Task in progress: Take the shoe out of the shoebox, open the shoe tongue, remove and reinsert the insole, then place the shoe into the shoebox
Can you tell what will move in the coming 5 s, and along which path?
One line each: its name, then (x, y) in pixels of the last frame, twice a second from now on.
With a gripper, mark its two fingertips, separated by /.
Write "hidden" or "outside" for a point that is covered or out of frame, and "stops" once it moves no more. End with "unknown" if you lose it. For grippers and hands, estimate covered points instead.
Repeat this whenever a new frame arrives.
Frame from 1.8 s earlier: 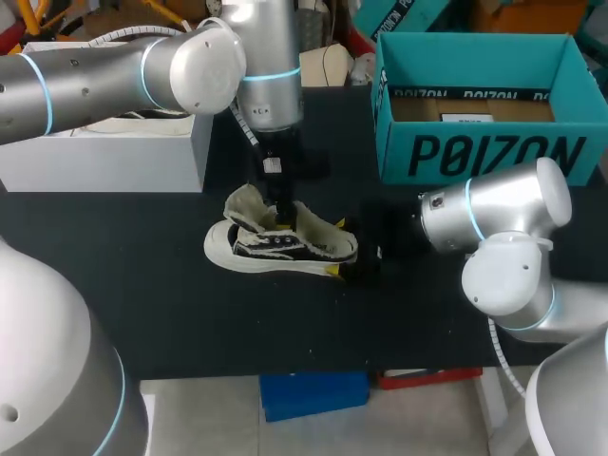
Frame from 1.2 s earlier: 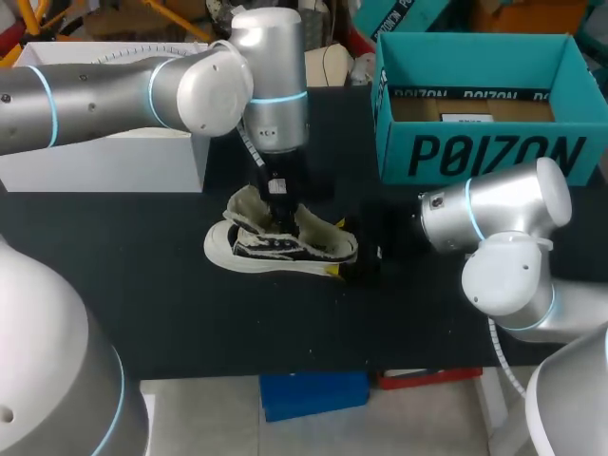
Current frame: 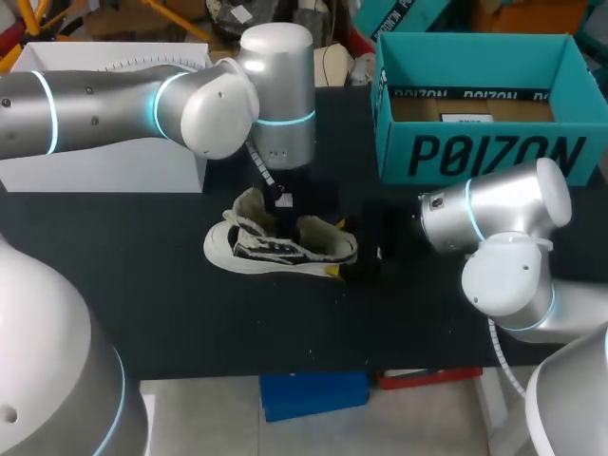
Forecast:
blue and white insole: hidden hidden hidden hidden hidden (280, 243) (281, 241) (282, 239) (286, 238) (291, 238) (292, 240)
robot's left gripper: (293, 260)/(292, 265) (290, 258)/(290, 266) (291, 256)/(291, 269) (284, 249)/(284, 262) (283, 258)/(283, 260) (282, 247)/(282, 248) (281, 246)/(281, 247) (280, 241)/(280, 242) (288, 236)/(288, 237) (297, 237)/(297, 238) (306, 227)/(299, 253)

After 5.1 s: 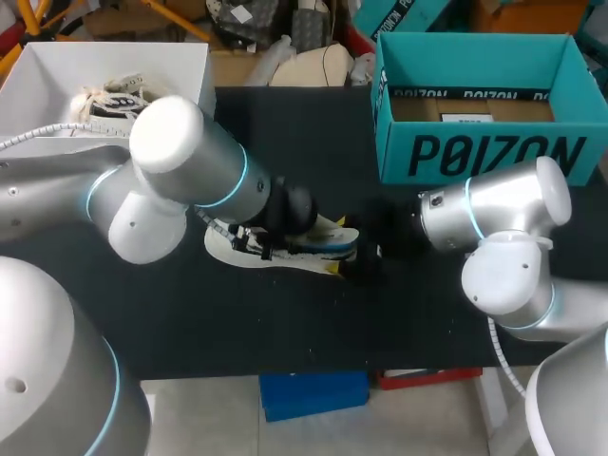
blue and white insole: (293, 240) (293, 240) (295, 238) (297, 235) (308, 225) (314, 210) (311, 193) (308, 177) (316, 174) (326, 171) (344, 163)
robot's left gripper: (305, 228)/(300, 253) (315, 230)/(313, 249) (332, 230)/(330, 245) (335, 236)/(334, 241) (342, 226)/(341, 231) (359, 183)/(358, 188) (339, 167)/(337, 171) (328, 147)/(327, 151) (334, 119)/(333, 121) (334, 121)/(334, 123) (351, 98)/(350, 98)

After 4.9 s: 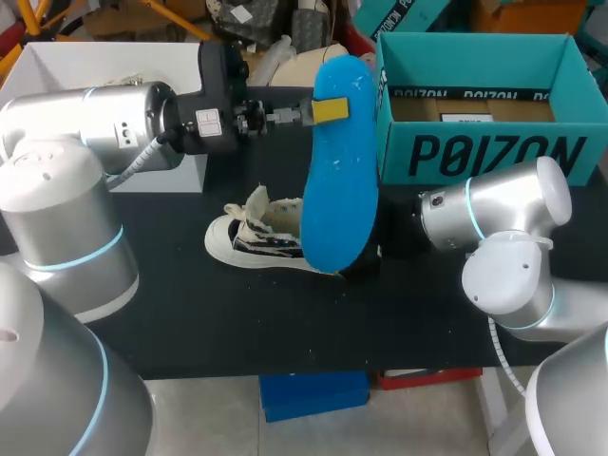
blue and white insole: (341, 166) (354, 149) stops
robot's left gripper: (348, 104)/(347, 104) (363, 81)/(362, 82) stops
robot's right gripper: (325, 269)/(330, 237) (325, 269)/(330, 237) (327, 271)/(332, 233) (341, 266)/(347, 228) (348, 262)/(351, 223) (348, 253)/(349, 214) (342, 251)/(341, 211) (336, 254)/(333, 214) (329, 256)/(327, 217) (325, 253)/(324, 214) (334, 253)/(336, 215)

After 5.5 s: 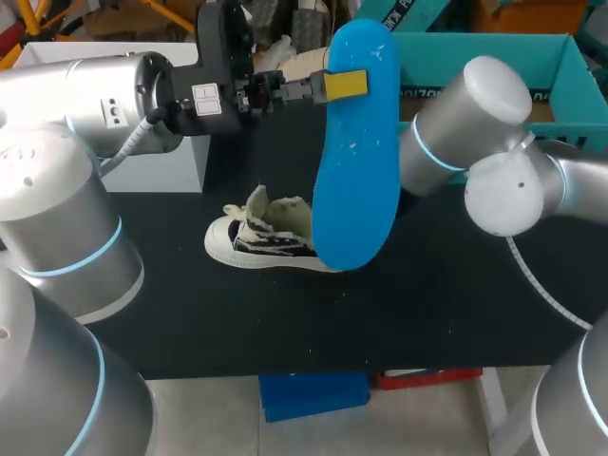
robot's right gripper: (337, 253)/(341, 215) (339, 260)/(344, 223) (342, 265)/(347, 229) (343, 268)/(347, 233) (353, 259)/(356, 221) (348, 247)/(349, 207) (332, 234)/(330, 195) (314, 228)/(312, 190) (298, 230)/(297, 194) (293, 228)/(295, 206) (294, 218)/(294, 218)

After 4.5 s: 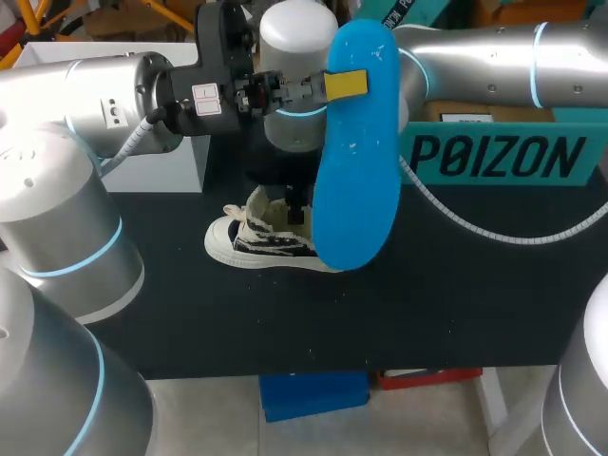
black and white canvas shoe: (281, 235) (282, 232) (283, 231) (291, 207) (300, 183) (294, 186) (289, 195) (292, 206) (301, 212) (305, 215) (306, 216)
robot's right gripper: (293, 228)/(295, 206) (294, 218)/(294, 218) (296, 217)/(296, 217) (316, 183)/(317, 183) (319, 167)/(319, 167) (313, 176)/(313, 175) (309, 191)/(309, 190) (310, 202)/(311, 202) (320, 212)/(321, 212) (315, 201)/(339, 207) (313, 168)/(355, 188)

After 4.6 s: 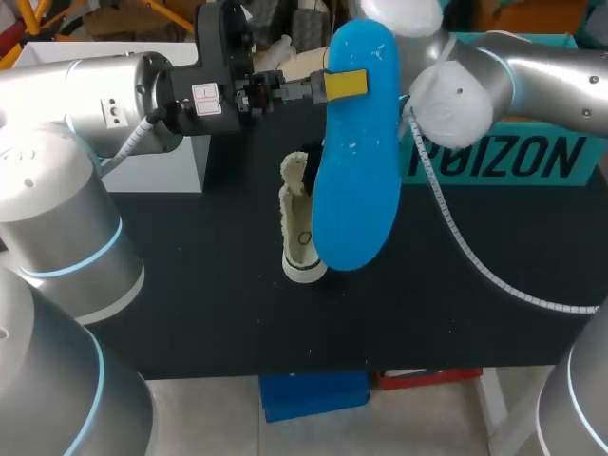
blue and white insole: (357, 146) (357, 146) (357, 146) (357, 146) (357, 146) (359, 149) (361, 158) (359, 172) (358, 186) (346, 191) (332, 193)
robot's left gripper: (366, 78)/(365, 78) (366, 78)/(365, 78) (366, 78)/(365, 78) (366, 78)/(365, 78) (366, 78)/(365, 78) (366, 78)/(365, 79) (371, 137)/(369, 141) (367, 170)/(366, 176) (367, 172)/(366, 178) (345, 213)/(344, 220) (343, 225)/(342, 230)
robot's right gripper: (312, 194)/(343, 204) (315, 167)/(356, 188) (322, 160)/(355, 186) (332, 142)/(353, 176) (341, 135)/(350, 173) stops

